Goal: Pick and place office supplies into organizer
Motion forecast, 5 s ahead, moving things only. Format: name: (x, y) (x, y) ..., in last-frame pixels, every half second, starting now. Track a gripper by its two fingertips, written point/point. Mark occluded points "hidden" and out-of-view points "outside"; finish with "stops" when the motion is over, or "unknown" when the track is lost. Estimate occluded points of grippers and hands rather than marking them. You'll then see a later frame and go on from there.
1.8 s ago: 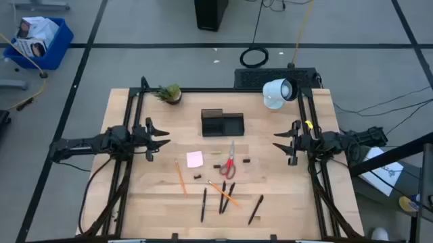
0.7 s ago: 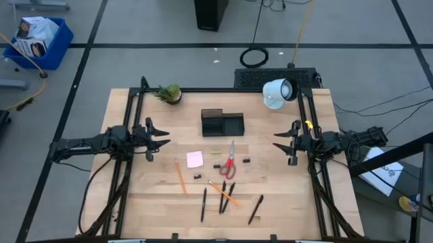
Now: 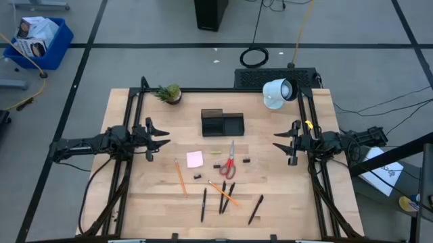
robot's left gripper: (170, 134)/(171, 140) (170, 134)/(171, 140) (170, 134)/(171, 140) (170, 134)/(171, 140) (170, 131)/(170, 138) (167, 127)/(167, 133) stops
robot's right gripper: (273, 144)/(274, 136) (273, 144)/(274, 136) (274, 142)/(274, 136) (277, 137)/(277, 130) (265, 150)/(265, 150) (255, 171)/(254, 165) (248, 166)/(249, 158) (250, 159)/(251, 152) (247, 162)/(247, 155) (243, 162)/(243, 156) (243, 159)/(243, 159)

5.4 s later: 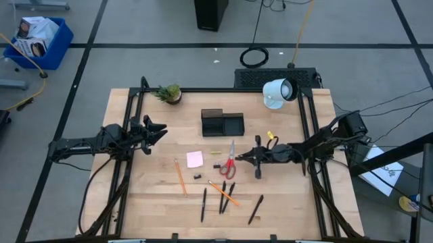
black binder clip: (238, 159) (224, 148) (217, 136) (215, 132) (216, 128) stops
robot's right gripper: (237, 157)/(237, 156) (224, 146)/(224, 146) (216, 132)/(216, 132) (211, 129)/(211, 129) (213, 127)/(213, 126) (212, 127)/(213, 126) (212, 129)/(214, 125) (209, 138)/(211, 134) (212, 160)/(212, 154) (215, 170)/(216, 160) (210, 183)/(208, 173)

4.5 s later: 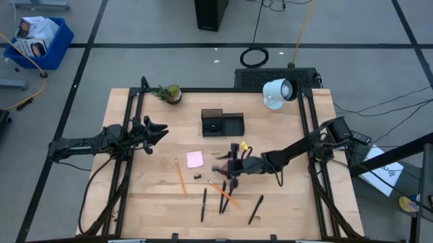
black binder clip: (198, 177) (198, 177) (198, 177) (198, 177) (198, 177) (197, 177) (197, 176) (197, 173) (202, 153) (205, 141) (208, 131)
robot's right gripper: (215, 170)/(216, 160) (210, 183)/(208, 173) (200, 181)/(198, 171) (198, 180)/(196, 170) (197, 179)/(196, 169) (195, 180)/(194, 171) (195, 176)/(195, 174) (194, 171)/(194, 171) (199, 152)/(199, 152) (207, 128)/(207, 128) (206, 127)/(206, 127)

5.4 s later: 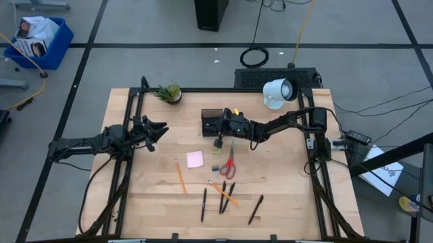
robot's right gripper: (206, 124)/(206, 124) (205, 127)/(206, 122) (203, 133)/(204, 127) (209, 163)/(208, 158) (220, 179)/(220, 173) (226, 177)/(226, 171) (223, 180)/(223, 170) (234, 199)/(234, 189) (236, 204)/(237, 195) stops

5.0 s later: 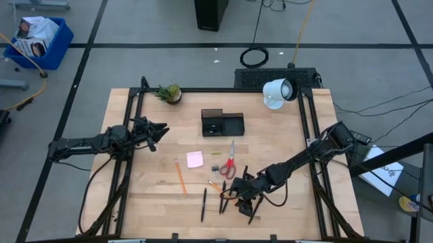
orange pencil: (224, 193) (224, 193) (224, 193) (224, 193) (225, 193) (225, 192) (225, 192) hidden hidden hidden (216, 186)
robot's right gripper: (235, 207)/(236, 198) (240, 201)/(242, 193) (238, 192)/(242, 184) (233, 202)/(237, 193) (236, 203)/(240, 195) (225, 200)/(226, 190) (216, 196)/(217, 186) (216, 195)/(216, 186) (216, 194)/(217, 186) (215, 190)/(215, 189) (210, 186)/(210, 185)

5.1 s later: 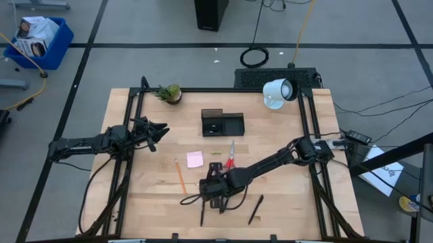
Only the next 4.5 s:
orange pencil: (216, 186) (204, 165) (200, 140) (217, 125) (216, 110) (215, 107) (215, 107) (212, 108) (208, 112) (208, 112)
robot's right gripper: (208, 185)/(208, 184) (196, 162)/(196, 161) (190, 140)/(190, 139) (213, 116)/(214, 116) (213, 105)/(213, 104) (211, 102)/(212, 101) (211, 101)/(212, 101) (210, 102)/(212, 100) (206, 112)/(208, 109) (201, 140)/(203, 137)

